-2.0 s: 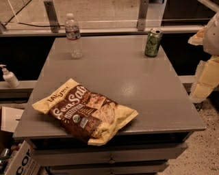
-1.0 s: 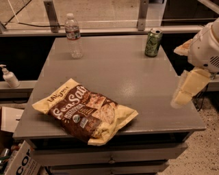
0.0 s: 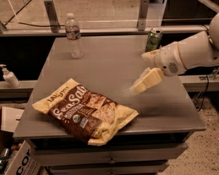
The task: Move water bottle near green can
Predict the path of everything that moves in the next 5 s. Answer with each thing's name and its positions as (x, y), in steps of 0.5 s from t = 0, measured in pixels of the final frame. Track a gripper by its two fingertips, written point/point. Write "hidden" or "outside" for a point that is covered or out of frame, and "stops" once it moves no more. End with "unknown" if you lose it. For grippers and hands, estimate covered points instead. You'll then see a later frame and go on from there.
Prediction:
robot gripper with yellow fingers: (131, 92)/(143, 56) (131, 92)/(141, 56) (121, 86)/(134, 53) (106, 77)/(123, 48) (89, 67)/(112, 43) (90, 68)/(113, 45) (87, 68)/(111, 46) (80, 61)/(106, 43) (73, 53)/(102, 39) (66, 48)/(94, 37) (60, 45)/(86, 34)

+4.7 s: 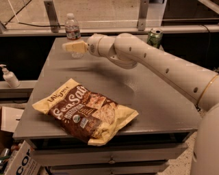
clear plastic water bottle: (74, 37) (74, 37) (73, 37) (75, 38) (81, 41) (91, 42) (105, 47) (118, 52) (127, 56) (127, 53) (128, 50)
robot gripper with yellow fingers: (64, 47)/(91, 36) (59, 43)/(84, 33) (60, 41)/(79, 34) (66, 40)/(78, 35) (72, 42)/(86, 38) (81, 45)/(95, 41) (94, 50)/(110, 46) (107, 55)/(124, 51) (116, 57)/(133, 55) (116, 55)/(134, 52) (116, 52)/(134, 49)

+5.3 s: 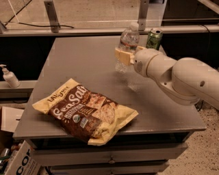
clear plastic water bottle: (128, 48) (130, 37) (139, 35) (160, 36) (172, 39) (176, 41) (177, 41) (173, 40) (170, 39) (167, 39) (166, 41)
robot gripper with yellow fingers: (116, 51)/(134, 47) (117, 41)/(137, 36) (126, 39)/(146, 34) (147, 40)/(167, 36) (158, 42)/(179, 39) (163, 44)/(181, 41) (164, 44)/(181, 40) (161, 43)/(178, 39) (158, 42)/(174, 38) (156, 42)/(172, 38) (155, 44)/(170, 40)

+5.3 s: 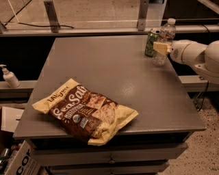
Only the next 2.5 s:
robot gripper with yellow fingers: (154, 45)/(169, 41) (153, 45)/(169, 41) (152, 46)/(170, 40) (148, 50)/(176, 41) (152, 56)/(185, 44) (157, 60)/(191, 48)

